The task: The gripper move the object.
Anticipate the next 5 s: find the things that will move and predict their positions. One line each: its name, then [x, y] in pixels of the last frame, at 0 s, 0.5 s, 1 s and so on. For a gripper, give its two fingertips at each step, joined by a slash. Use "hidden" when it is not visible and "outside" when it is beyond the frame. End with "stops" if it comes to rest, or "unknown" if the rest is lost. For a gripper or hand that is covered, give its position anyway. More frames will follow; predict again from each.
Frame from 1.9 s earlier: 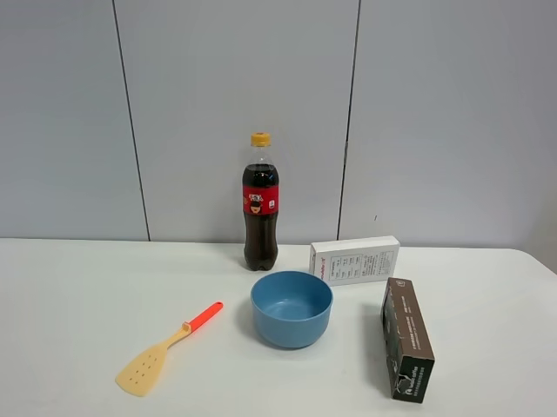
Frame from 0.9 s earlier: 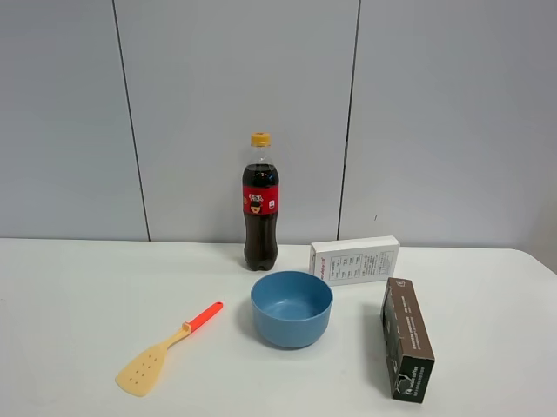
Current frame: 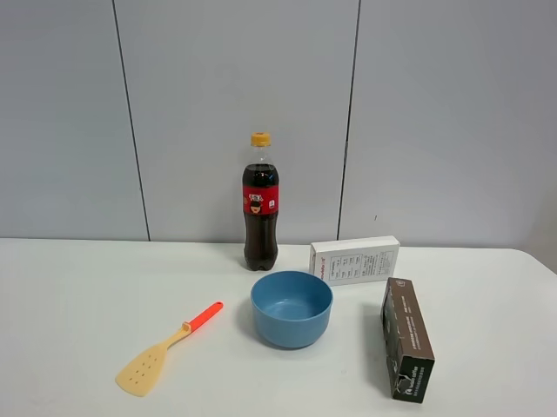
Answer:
black robot gripper: outside outside [84, 125]/[42, 124] [135, 154]/[93, 151] [186, 177]/[144, 173] [227, 186]/[185, 181] [254, 190]/[213, 185] [269, 196]/[230, 190] [276, 197]/[236, 191] [283, 193]/[242, 187] [290, 187]/[247, 181]

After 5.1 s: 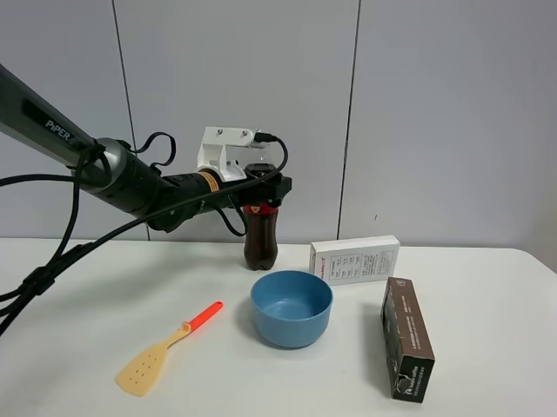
cola bottle with yellow cap and red label: [260, 207] [260, 207] [260, 207] [268, 159] [280, 132] [239, 194] [227, 237] [233, 269] [259, 290] [260, 305] [261, 303]
black robot gripper: [292, 185]/[248, 179] [293, 202]/[249, 195] [284, 205]/[249, 199] [293, 153]/[255, 150] [312, 127]/[263, 127] [282, 198]/[214, 193] [274, 243]/[202, 234] [279, 274]/[212, 261] [305, 297]/[235, 280] [306, 309]/[237, 292] [308, 307]/[235, 290]

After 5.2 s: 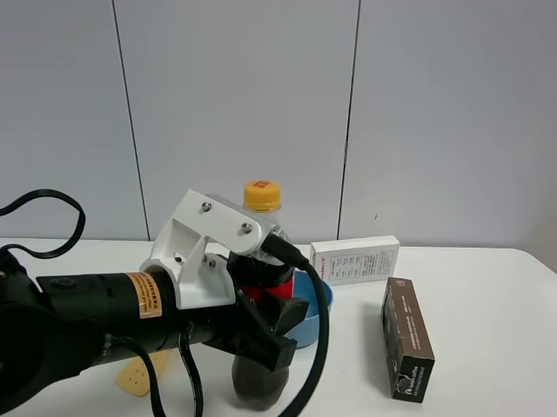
black robot gripper: [308, 307]/[235, 289] [319, 278]/[225, 261] [315, 244]/[220, 232] [335, 104]/[236, 113] [291, 40]/[202, 39] [163, 21]/[99, 10] outside outside outside outside outside

